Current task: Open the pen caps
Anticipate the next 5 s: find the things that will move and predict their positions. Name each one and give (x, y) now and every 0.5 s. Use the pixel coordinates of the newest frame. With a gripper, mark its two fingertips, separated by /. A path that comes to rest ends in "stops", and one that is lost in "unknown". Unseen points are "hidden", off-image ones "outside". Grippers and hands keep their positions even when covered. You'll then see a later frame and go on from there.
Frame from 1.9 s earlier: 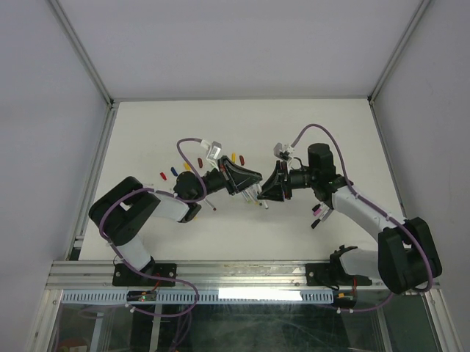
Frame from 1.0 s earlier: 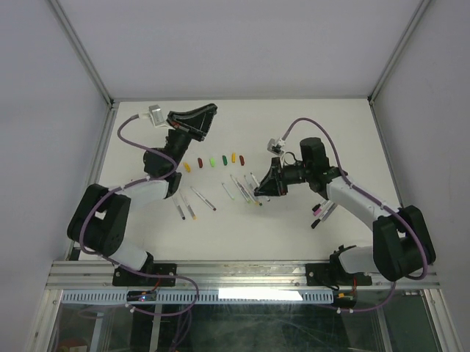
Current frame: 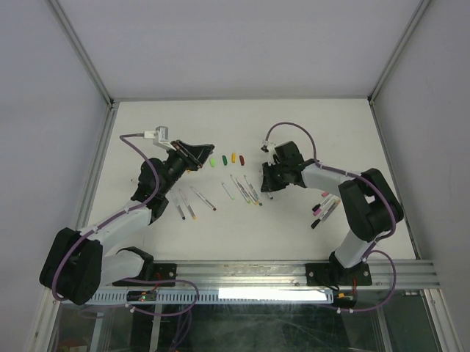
dark green pen cap: hidden hidden hidden (217, 166) (223, 172) hidden hidden hidden hidden (252, 159) (252, 159)
robot's left gripper: (211, 145)/(212, 145) (210, 152)/(211, 152) (210, 154)/(211, 153) (216, 161)/(217, 161) (231, 163)/(232, 162) (250, 153)/(252, 152) (253, 158)/(255, 157) (249, 160)/(253, 159) (248, 159)/(253, 159) (226, 153)/(243, 152) (206, 171)/(226, 177)
robot's right gripper: (262, 190)/(264, 189) (260, 189)/(264, 188) (259, 189)/(265, 187) (261, 189)/(268, 187) (262, 186)/(269, 184) (268, 179)/(275, 178) (272, 175)/(280, 173) (273, 174)/(280, 173) (274, 172)/(281, 171) (280, 171)/(286, 167) (284, 173)/(291, 155)

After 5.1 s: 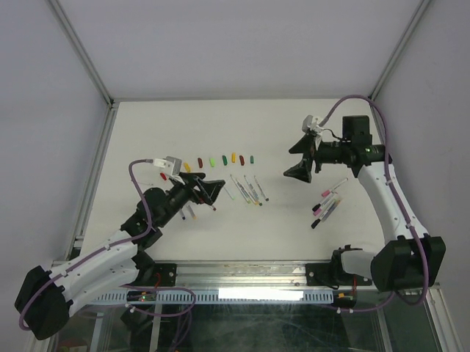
white pen with pink tip: (337, 186) (337, 186) (337, 186) hidden (337, 186) (337, 186) (328, 179) (306, 177) (298, 178) stops
pink pen cap: (325, 194) (325, 194) (325, 194) hidden (325, 194) (325, 194) (315, 183) (293, 177) (284, 177) stops
robot's left gripper: (204, 174)/(224, 180) (206, 181)/(223, 190) (206, 182)/(224, 191) (205, 184)/(223, 192) (205, 184)/(223, 193) (205, 184)/(222, 193) (205, 184)/(222, 193) (205, 185)/(222, 193) (205, 185)/(223, 193) (209, 185)/(225, 192) (213, 186)/(227, 192)
robot's right gripper: (284, 173)/(289, 152) (304, 187)/(303, 166) (319, 199)/(314, 179) (325, 197)/(322, 184) (338, 187)/(336, 178) (339, 188)/(336, 180) (331, 180)/(331, 178) (308, 177)/(308, 176) (298, 180)/(298, 177) stops

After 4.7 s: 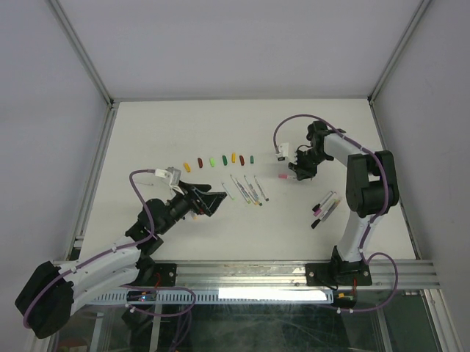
robot's left gripper: (210, 185)/(225, 192) (214, 185)/(228, 191) (220, 187)/(233, 193) (226, 187)/(238, 191) (236, 180)/(248, 182) (246, 172)/(258, 171) (231, 170)/(244, 171) (220, 175)/(235, 176) (221, 176)/(236, 177) (227, 177)/(241, 176) (240, 172)/(253, 168)

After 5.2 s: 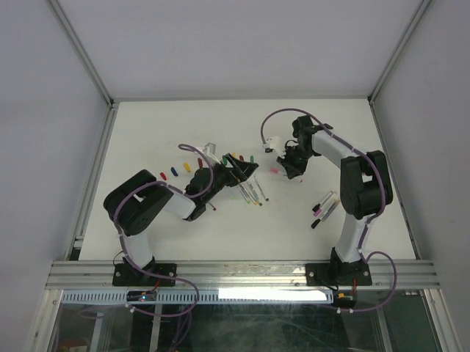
white pen with pink tip: (289, 176) (283, 172) (278, 170) (275, 169) (263, 178) (248, 187) (244, 191) (247, 191) stops
pink pen cap: (275, 170) hidden hidden hidden hidden (229, 180) hidden hidden hidden hidden hidden
robot's left gripper: (245, 170)/(257, 165) (252, 163)/(261, 156) (261, 157)/(267, 151) (268, 158)/(269, 157) (259, 158)/(260, 158) (238, 172)/(239, 173) (238, 177)/(239, 178) (240, 176)/(241, 176) stops
robot's right gripper: (290, 177)/(290, 176) (283, 170)/(283, 170) (277, 170)/(277, 170) (276, 170)/(276, 169) (273, 169)/(278, 156) (271, 189)/(273, 166) (268, 193)/(270, 173) (262, 196)/(267, 177) (259, 194)/(266, 175) stops

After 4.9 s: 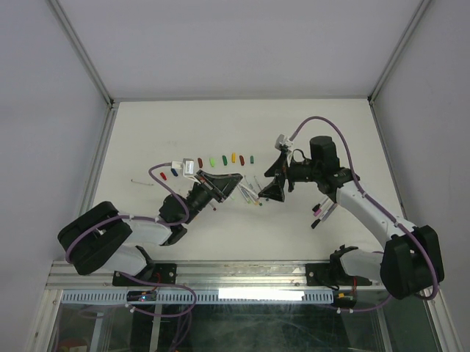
white pen with pink tip: (248, 191) (254, 189) (258, 190) (258, 191) (258, 191) (258, 190) (255, 178) (265, 182) (273, 184) stops
pink pen cap: hidden hidden hidden (246, 180) (246, 181) (247, 180) (243, 168) (219, 160) (201, 156) (203, 163) (206, 170)
robot's left gripper: (240, 175)/(241, 175) (248, 173)/(248, 173) (251, 174)/(253, 175) (246, 172)/(248, 172) (246, 173)/(248, 173) (247, 173)/(248, 173) (241, 156)/(242, 156) (197, 120)/(198, 120) (198, 151)/(198, 150) (199, 162)/(199, 162) (203, 163)/(204, 162)
robot's right gripper: (258, 194)/(264, 175) (253, 198)/(257, 185) (253, 191)/(253, 191) (254, 192)/(254, 191) (254, 192)/(255, 191) (255, 192)/(255, 191) (252, 178)/(252, 178) (258, 185)/(258, 185) (272, 186)/(273, 185) (272, 185)/(274, 184) (270, 185)/(277, 183)

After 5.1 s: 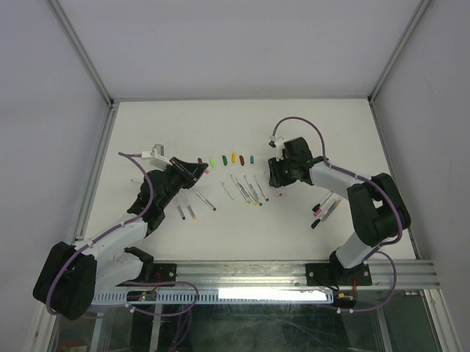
pink pen cap: (206, 171) (225, 178) (239, 178) (251, 174) (259, 168) hidden hidden (271, 157) (284, 151) (291, 148) (294, 147)
robot's left gripper: (205, 165)/(206, 164) (221, 173)/(222, 173) (244, 175)/(245, 175) (254, 173)/(255, 173) (264, 160)/(265, 160) (264, 159)/(265, 159) (261, 159)/(264, 159) (259, 155)/(264, 155) (236, 146)/(255, 150) (210, 177)/(228, 186) (209, 181)/(226, 191)
robot's right gripper: (271, 183)/(277, 181) (270, 176)/(277, 173) (274, 175)/(280, 171) (275, 176)/(280, 172) (279, 173)/(285, 169) (281, 172)/(287, 168) (282, 171)/(287, 168) (284, 170)/(289, 167) (292, 167)/(297, 162) (315, 166)/(319, 157) (298, 156)/(305, 149)

